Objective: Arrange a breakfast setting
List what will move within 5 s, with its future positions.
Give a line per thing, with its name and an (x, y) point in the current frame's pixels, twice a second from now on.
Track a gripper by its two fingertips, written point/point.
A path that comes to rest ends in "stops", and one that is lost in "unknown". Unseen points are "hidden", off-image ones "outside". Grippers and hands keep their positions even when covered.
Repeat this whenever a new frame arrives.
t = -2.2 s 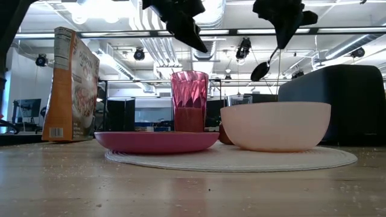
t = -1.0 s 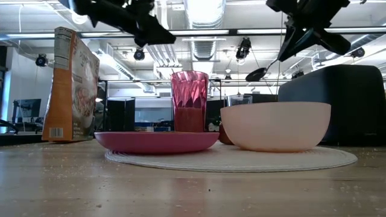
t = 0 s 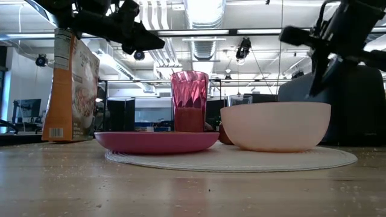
metal spoon: (305, 104) (311, 117) (317, 130) (323, 143) (325, 144) (328, 145) stops
robot's left gripper: (164, 46)/(165, 44) (164, 46)/(165, 43) (164, 47)/(165, 44) (164, 46)/(165, 44) (164, 46)/(165, 43) (165, 46)/(165, 43) (164, 41)/(164, 38) (158, 30)/(157, 26) (154, 27)/(151, 21) (151, 27)/(147, 20) (136, 54)/(131, 48)
robot's right gripper: (314, 91)/(314, 91) (338, 105)/(338, 105) (341, 124)/(341, 124) (337, 140)/(337, 140) (335, 139)/(336, 140) (329, 136)/(336, 137) (335, 126)/(342, 127) (327, 94)/(332, 95) (298, 63)/(300, 64) (296, 58)/(297, 60) (287, 52)/(287, 55)

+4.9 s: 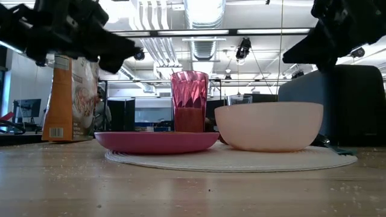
robot's left gripper: (141, 47)/(136, 42) (124, 74)/(119, 70) (124, 93)/(121, 90) (124, 108)/(121, 106) (133, 112)/(130, 110) (137, 67)/(135, 63) (126, 26)/(123, 19) outside outside outside outside
robot's right gripper: (287, 52)/(286, 54) (298, 75)/(297, 77) (315, 88)/(313, 90) (312, 90)/(310, 93) (312, 91)/(310, 93) (309, 72)/(307, 75) (312, 27)/(310, 32) (321, 2)/(318, 8) outside stops

